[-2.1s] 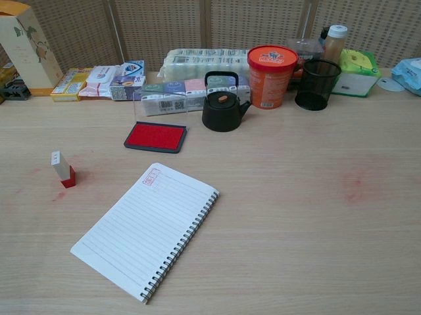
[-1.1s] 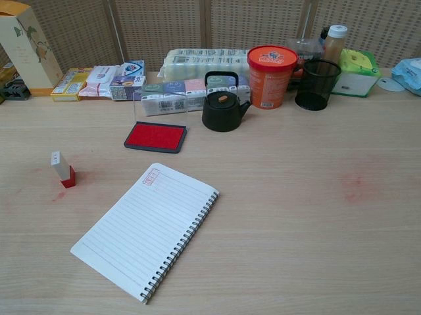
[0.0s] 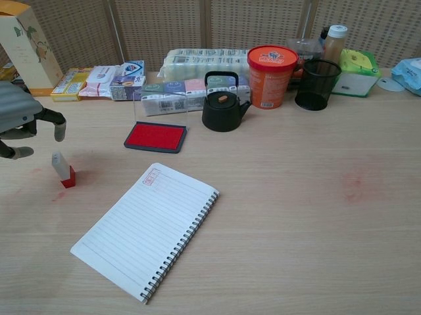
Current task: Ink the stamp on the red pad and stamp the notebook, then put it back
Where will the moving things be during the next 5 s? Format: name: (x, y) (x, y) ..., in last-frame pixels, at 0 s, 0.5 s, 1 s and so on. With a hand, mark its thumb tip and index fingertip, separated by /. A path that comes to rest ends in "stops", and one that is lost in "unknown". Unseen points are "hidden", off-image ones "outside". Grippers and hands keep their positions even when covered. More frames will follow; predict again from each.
white stamp with red base: (64, 169) (64, 169) (64, 169) (65, 169) (66, 168) (67, 157) (94, 116) (132, 121) (141, 124) stops
left robot hand: (32, 151)/(59, 140) (36, 157)/(63, 147) (45, 159)/(71, 150) (53, 160)/(77, 155) (57, 160)/(73, 158) (56, 148)/(68, 149) (85, 105)/(96, 107) (124, 112)/(135, 113) (133, 116)/(144, 117) (135, 120)/(144, 120) (133, 120)/(143, 121)

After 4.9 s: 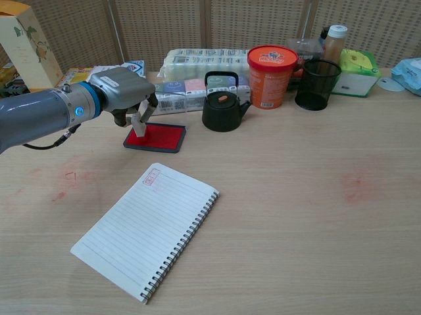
white stamp with red base: (140, 127) (141, 127) (143, 107) (155, 139) (165, 169) (166, 177) (166, 180) (166, 180) (166, 177) (165, 157) (149, 177)
left robot hand: (133, 120)/(143, 121) (135, 119)/(145, 120) (134, 96)/(145, 98) (145, 126)/(159, 131) (156, 156)/(169, 162) (158, 165)/(170, 170) (159, 169)/(171, 174) (159, 171)/(172, 176) (158, 166)/(171, 172) (155, 145)/(168, 150) (138, 165)/(153, 171)

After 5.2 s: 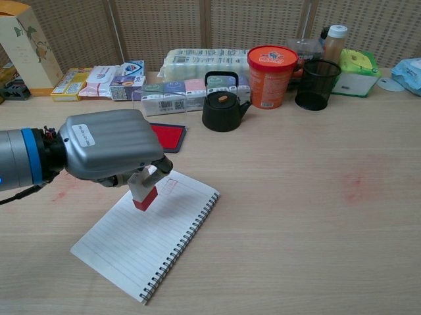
white stamp with red base: (143, 190) (147, 200) (150, 205) (151, 208) (150, 194) (140, 166) (120, 166) (124, 176) (131, 191) (135, 198) (135, 199)
left robot hand: (132, 177)/(146, 184) (137, 189)/(151, 194) (141, 195)/(154, 201) (142, 200)/(155, 206) (141, 185)/(155, 191) (128, 156)/(144, 162) (110, 155)/(125, 160) (114, 165)/(129, 171) (122, 182)/(136, 187) (126, 189)/(139, 195) (127, 190)/(139, 196)

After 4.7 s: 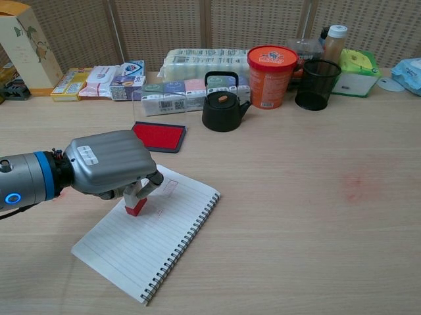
white stamp with red base: (135, 199) (135, 199) (129, 152) (110, 116) (76, 148) (82, 163) (77, 159) (76, 159) (80, 166) stops
left robot hand: (127, 190)/(139, 196) (127, 190)/(139, 196) (119, 144)/(133, 148) (98, 108)/(114, 108) (66, 140)/(80, 140) (71, 155)/(84, 152) (65, 150)/(76, 146) (64, 150)/(75, 146) (68, 157)/(78, 152) (66, 158)/(78, 152) (58, 149)/(76, 139)

